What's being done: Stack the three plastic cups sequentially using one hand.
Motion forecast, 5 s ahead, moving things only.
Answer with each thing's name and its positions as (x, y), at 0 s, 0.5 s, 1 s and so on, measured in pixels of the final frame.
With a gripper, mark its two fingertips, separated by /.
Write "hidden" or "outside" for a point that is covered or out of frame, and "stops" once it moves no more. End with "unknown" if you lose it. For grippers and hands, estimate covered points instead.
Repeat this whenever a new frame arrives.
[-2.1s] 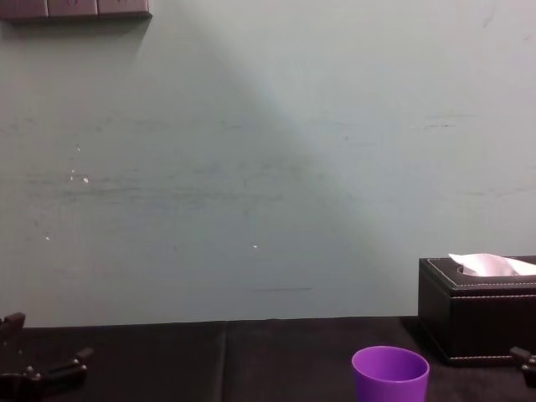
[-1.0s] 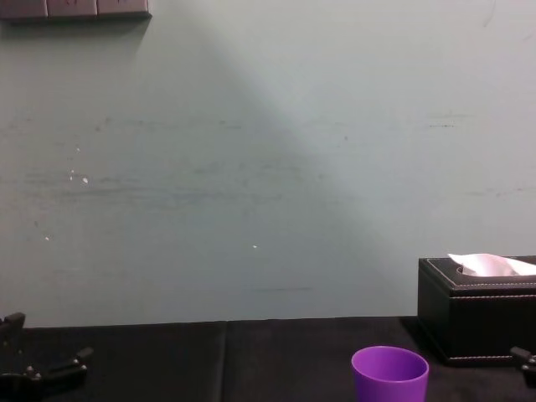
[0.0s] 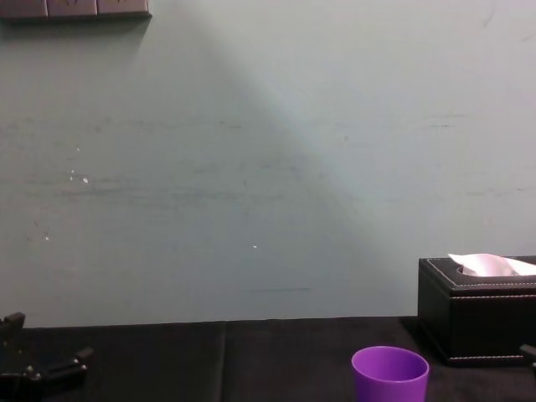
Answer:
right gripper: (523, 350)/(534, 322) outside outside outside outside outside outside outside outside outside (517, 358)/(523, 324)

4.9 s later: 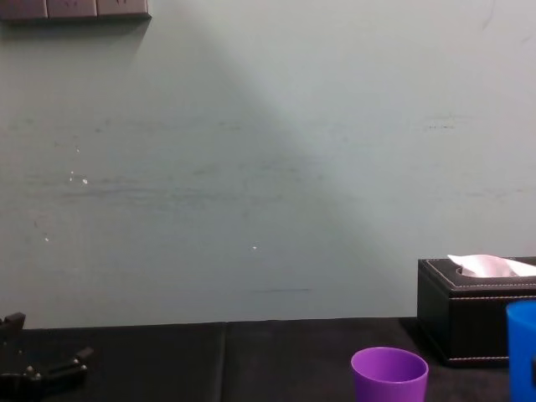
blue plastic cup: (534, 368) (466, 306) (406, 291) (387, 318) (387, 336) (389, 372) (390, 386) stops
right gripper: (534, 372)/(534, 336) (445, 301)/(470, 275) (379, 283)/(411, 260) (359, 311)/(392, 285) (359, 331)/(392, 303) (357, 333)/(398, 300) (356, 332)/(401, 296) (376, 319)/(420, 282) outside outside outside

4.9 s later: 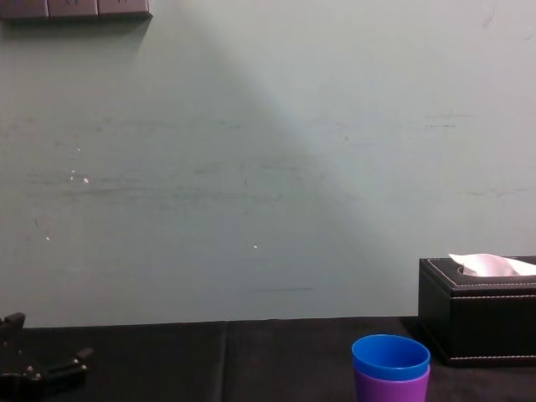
lime green plastic cup: hidden hidden hidden hidden hidden hidden (449, 332) (426, 269) (402, 277) (391, 305) (390, 322)
right gripper: outside outside outside outside outside outside (427, 327)/(458, 297) (404, 259)/(431, 241) (380, 268)/(407, 250) (371, 297)/(399, 276) (369, 314)/(399, 292)

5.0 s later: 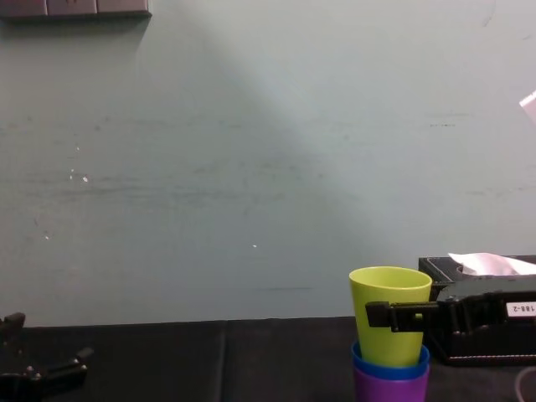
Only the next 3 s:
lime green plastic cup: (390, 322) (390, 321) (389, 374) stops
right gripper: (369, 314)/(399, 292) (369, 312)/(399, 291) (367, 314)/(406, 292) (384, 302)/(423, 282) (409, 295)/(446, 275) (471, 304)/(496, 283) (521, 311)/(534, 289)

